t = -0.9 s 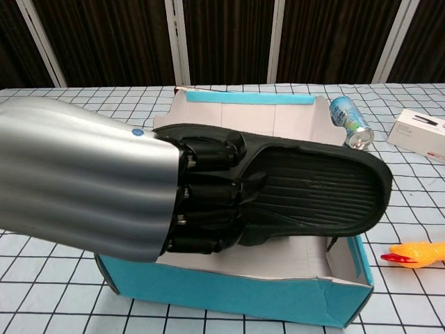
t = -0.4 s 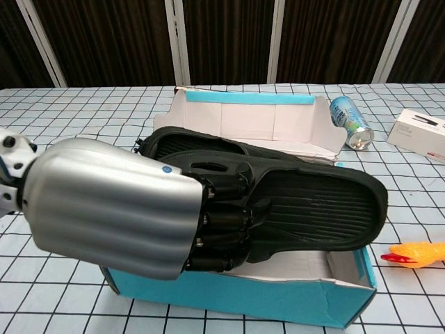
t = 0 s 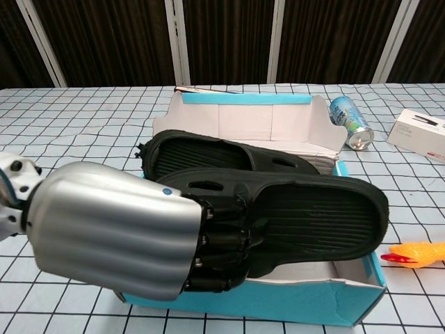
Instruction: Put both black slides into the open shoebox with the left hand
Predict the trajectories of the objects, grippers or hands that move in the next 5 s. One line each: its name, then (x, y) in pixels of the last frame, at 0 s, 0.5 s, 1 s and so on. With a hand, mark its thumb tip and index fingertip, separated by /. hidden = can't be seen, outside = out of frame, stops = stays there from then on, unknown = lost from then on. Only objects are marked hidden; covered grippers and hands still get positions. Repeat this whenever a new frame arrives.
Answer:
black slide sandal: (259, 222) (234, 214) (228, 232) (223, 239) (222, 240) (220, 242) (230, 239) (235, 238) stops
black slide sandal: (235, 168) (229, 168) (225, 169) (222, 171) (222, 172) (221, 172) (229, 175) (234, 177) stops
blue shoebox: (245, 208) (241, 210) (235, 214) (232, 217) (232, 217) (230, 218) (239, 215) (243, 214) stops
silver and black robot hand: (219, 250)/(248, 268) (200, 242)/(230, 258) (193, 257)/(222, 276) (193, 264)/(222, 285) (196, 266)/(224, 287) (193, 268)/(222, 291) (192, 263)/(241, 286) (179, 248)/(247, 264) (166, 197)/(237, 183) (178, 149)/(225, 119) (196, 142)/(221, 113)

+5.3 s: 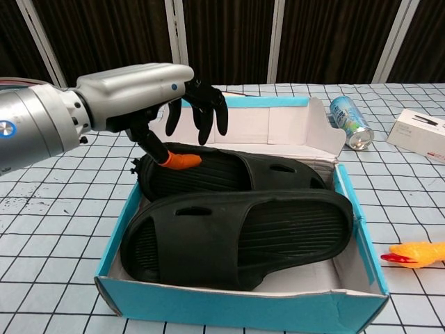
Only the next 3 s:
black slide sandal: (234, 177) (235, 184) (236, 191) stops
silver and black robot hand: (202, 161)/(224, 134) (196, 181)/(218, 158) (188, 196)/(212, 176) (183, 196)/(208, 176) (171, 152)/(205, 119) (137, 105)/(179, 54) outside

